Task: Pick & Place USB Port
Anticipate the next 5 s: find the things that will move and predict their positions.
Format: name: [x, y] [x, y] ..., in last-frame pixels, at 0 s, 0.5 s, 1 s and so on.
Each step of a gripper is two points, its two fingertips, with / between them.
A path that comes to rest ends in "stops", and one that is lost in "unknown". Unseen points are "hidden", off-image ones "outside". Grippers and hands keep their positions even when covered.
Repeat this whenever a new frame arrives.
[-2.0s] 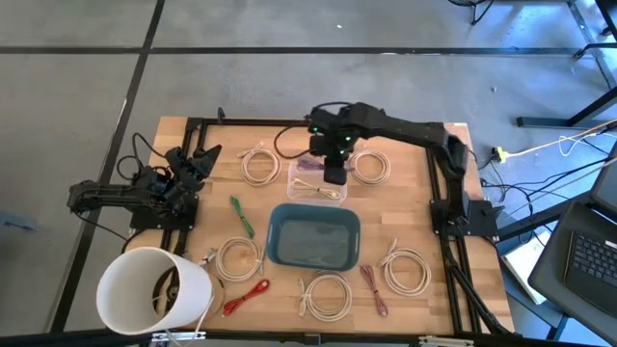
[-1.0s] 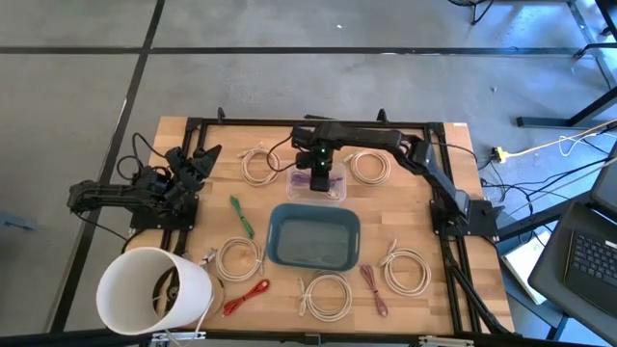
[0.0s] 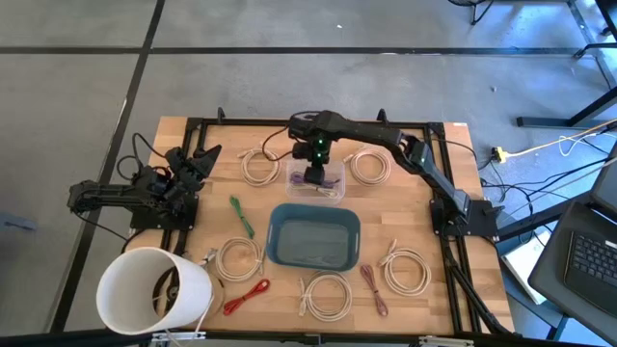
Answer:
pink cable bundle: [374, 290] [374, 290] [374, 290] [374, 290] [374, 290] [374, 290] [374, 291] [371, 291] [367, 274] [379, 224] [335, 159]
robot's right gripper: [313, 179]/[315, 170] [327, 180]/[330, 172] [362, 215]/[368, 206] [370, 271]/[379, 266] [376, 293]/[385, 290] [374, 292]/[383, 289] [372, 299]/[379, 296] [371, 302]/[372, 302] [361, 284]/[362, 283] [377, 230]/[378, 229] [341, 170]/[341, 170]

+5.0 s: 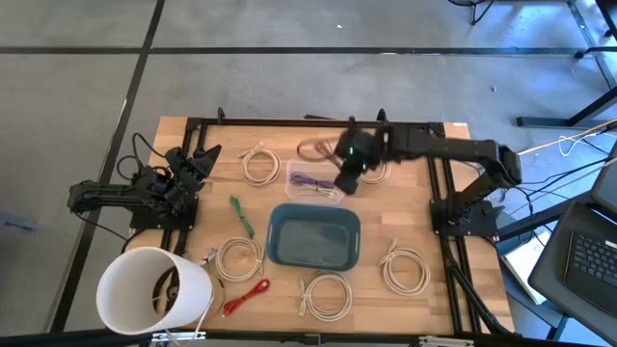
pink cable bundle: [335, 159] [331, 161] [323, 166] [316, 179] [314, 184] stops
robot's left gripper: [221, 146]/[220, 149] [221, 146]/[220, 149] [221, 146]/[220, 149] [221, 146]/[220, 149] [221, 146]/[220, 149] [221, 146]/[220, 149] [221, 146]/[220, 149] [221, 147]/[220, 150] [224, 150]/[222, 153] [238, 174]/[238, 179] [241, 192]/[240, 200]
robot's right gripper: [341, 170]/[341, 170] [334, 164]/[334, 164] [330, 169]/[330, 169] [323, 185]/[323, 184] [324, 187]/[324, 186] [320, 181]/[322, 172] [345, 147]/[349, 139] [377, 147]/[382, 137] [384, 178]/[389, 171] [396, 170]/[400, 167] [395, 172]/[398, 169]

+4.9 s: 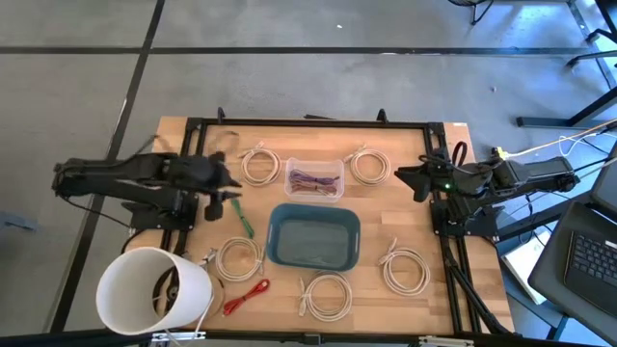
green cable bundle: [242, 217] [242, 217] [242, 217] [241, 216] [241, 216] [242, 216] [242, 216] [243, 214] [242, 205] [249, 192] [277, 185]
robot's left gripper: [242, 188]/[242, 195] [234, 199]/[228, 207] [242, 207]/[236, 213] [229, 211]/[226, 216] [237, 209]/[233, 214] [248, 209]/[244, 213] [246, 211]/[242, 215] [246, 216]/[242, 219] [242, 215]/[241, 215] [245, 199]/[245, 200] [298, 169]/[298, 170]

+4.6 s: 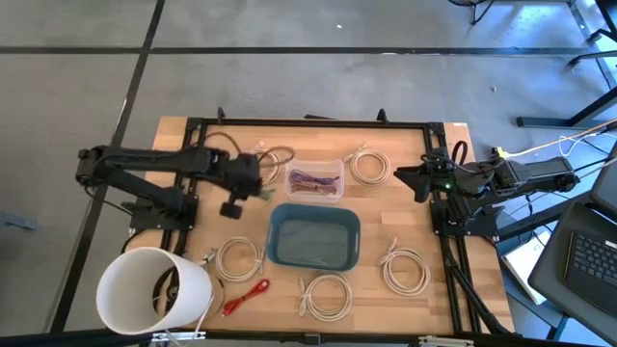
green cable bundle: [252, 189] [283, 185] [314, 180] stops
robot's left gripper: [254, 192]/[254, 193] [305, 168]/[304, 169] [318, 183]/[318, 184] [317, 185]/[317, 185] [317, 180]/[315, 187] [318, 158]/[316, 170] [279, 176]/[277, 189] [260, 219]/[259, 232] [269, 264]/[270, 277] [257, 284]/[257, 297] [271, 306]/[272, 316]
robot's right gripper: [394, 173]/[397, 169] [394, 171]/[397, 168] [394, 172]/[397, 168] [394, 172]/[397, 168] [394, 172]/[397, 168] [394, 172]/[397, 168] [394, 173]/[397, 169] [394, 173]/[397, 168] [393, 194]/[394, 188] stops

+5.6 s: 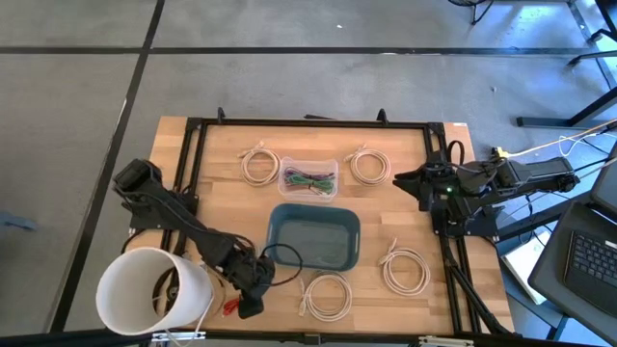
red cable bundle: [246, 297] [246, 297] [246, 297] [246, 297] [246, 297] [247, 297] [249, 296] [249, 295] [249, 297] [256, 285] [277, 227]
robot's left gripper: [255, 290]/[257, 299] [252, 294]/[254, 303] [258, 283]/[260, 291] [258, 287]/[259, 295] [250, 296]/[249, 305] [247, 296]/[246, 306] [250, 293]/[250, 302] [248, 295]/[248, 295] [249, 299]/[249, 299] [255, 289]/[255, 289] [275, 232]/[275, 232]

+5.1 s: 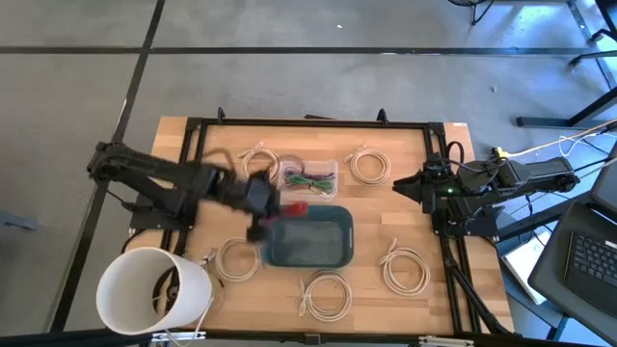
red cable bundle: [281, 213] [293, 172] [304, 172] [308, 177] stops
robot's left gripper: [280, 213]/[280, 213] [301, 154]/[301, 154] [302, 170]/[302, 170] [309, 181]/[309, 181] [311, 176]/[310, 179] [290, 160]/[290, 168] [258, 146]/[261, 154] [251, 149]/[255, 155] [251, 148]/[257, 155] [252, 151]/[257, 158] [245, 153]/[246, 154]
robot's right gripper: [393, 188]/[394, 183] [393, 188]/[394, 183] [394, 192]/[395, 187] [395, 195]/[396, 189] stops

